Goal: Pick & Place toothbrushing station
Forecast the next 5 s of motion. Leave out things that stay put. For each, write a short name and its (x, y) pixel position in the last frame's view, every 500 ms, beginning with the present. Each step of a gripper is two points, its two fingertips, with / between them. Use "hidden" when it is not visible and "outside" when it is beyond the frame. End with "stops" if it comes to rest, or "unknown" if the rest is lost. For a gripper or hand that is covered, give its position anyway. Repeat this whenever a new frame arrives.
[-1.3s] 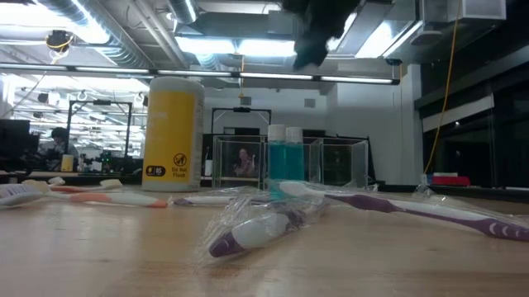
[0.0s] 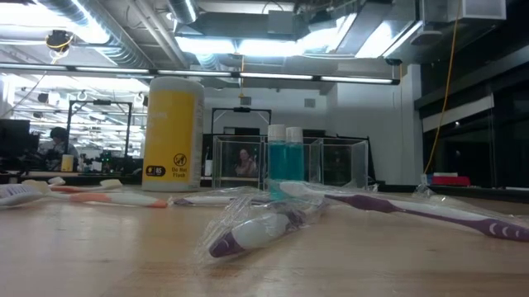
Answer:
wrapped orange toothbrush: (489, 210) (489, 210) (489, 210) (489, 210) (489, 210) (489, 210) (489, 210) (489, 210) (472, 184) (409, 101) (342, 38)
robot's right gripper: outside outside outside outside (480, 95)/(485, 112) (446, 173)/(457, 185) (407, 187)/(423, 203) (407, 194)/(413, 201) (398, 158)/(398, 159) (348, 12)/(348, 12) outside

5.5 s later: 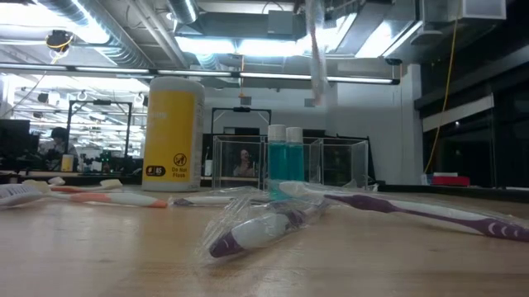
wrapped orange toothbrush: (316, 36) (332, 60) (335, 68) (286, 27) (256, 51) (247, 66) (240, 87) (234, 110) (228, 139) stops
robot's right gripper: outside (329, 13)/(329, 13) (320, 9)/(320, 9) outside outside outside (230, 9)/(230, 9) (227, 33)/(232, 42) (261, 53)/(273, 68) (303, 69)/(312, 77) (307, 123)/(314, 128)

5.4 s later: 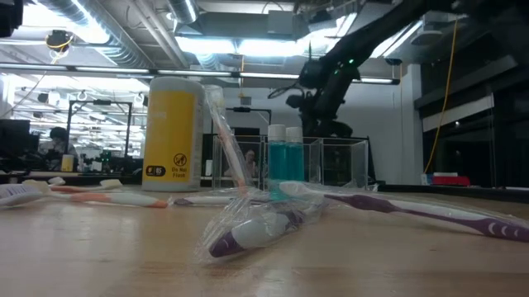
wrapped orange toothbrush: hidden hidden hidden hidden hidden hidden (277, 139) (261, 129) (245, 118) (233, 114) (228, 123)
robot's right gripper: (301, 146)/(309, 150) (294, 162)/(301, 165) (292, 163)/(299, 166) (291, 170)/(299, 174) (290, 179)/(298, 182) (286, 173)/(286, 174) (266, 83)/(266, 83) outside (226, 5)/(226, 5) (226, 46)/(226, 46) (218, 59)/(219, 61)

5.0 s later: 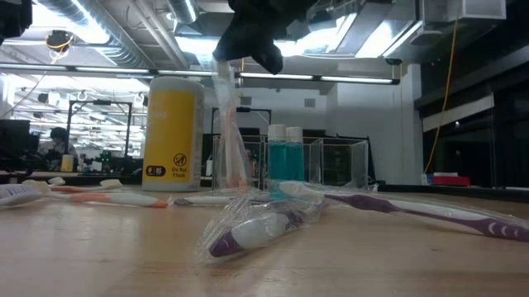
orange toothbrush with yellow bristles: (99, 197) (99, 197) (99, 197) (99, 197) (99, 197) (99, 197) (99, 198) (75, 203) (31, 210) stops
robot's left gripper: outside outside outside (4, 62)/(27, 54) (66, 102)/(90, 101) (100, 151)/(109, 151) (84, 184)/(85, 184) (86, 206)/(87, 206) (89, 182)/(90, 182) (119, 152)/(119, 152) (45, 172)/(46, 172)
robot's right gripper: (216, 58)/(218, 61) (201, 33)/(212, 55) outside outside outside outside outside outside outside outside outside

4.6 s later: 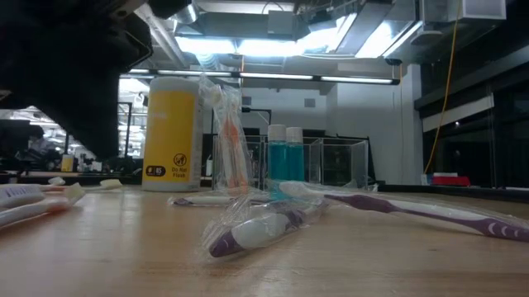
orange toothbrush with yellow bristles: (31, 210) (31, 210) (31, 211) (32, 211) (36, 208) (40, 206) (43, 205) (45, 206) (46, 207) (44, 208) (42, 199)
robot's left gripper: (110, 157)/(111, 157) (29, 183)/(29, 183) (26, 194)/(28, 194) (19, 209)/(20, 209) outside (57, 162)/(61, 161) (64, 172)/(100, 173) (31, 216)/(65, 220) (37, 228)/(50, 230) (56, 204)/(58, 204) (64, 191)/(64, 191)

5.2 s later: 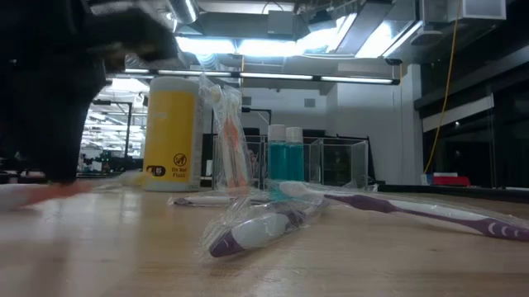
orange toothbrush with yellow bristles: (41, 193) (162, 109) (181, 201) (181, 201) (180, 201) (180, 201) (180, 201) (180, 201) (180, 202) (174, 204) (119, 204)
robot's left gripper: (70, 179)/(70, 179) (172, 82)/(172, 82) (194, 84)/(195, 84) outside outside outside (149, 2)/outside (174, 154)/(206, 144) (171, 191)/(199, 188) (152, 222)/(178, 221) (89, 235)/(99, 234)

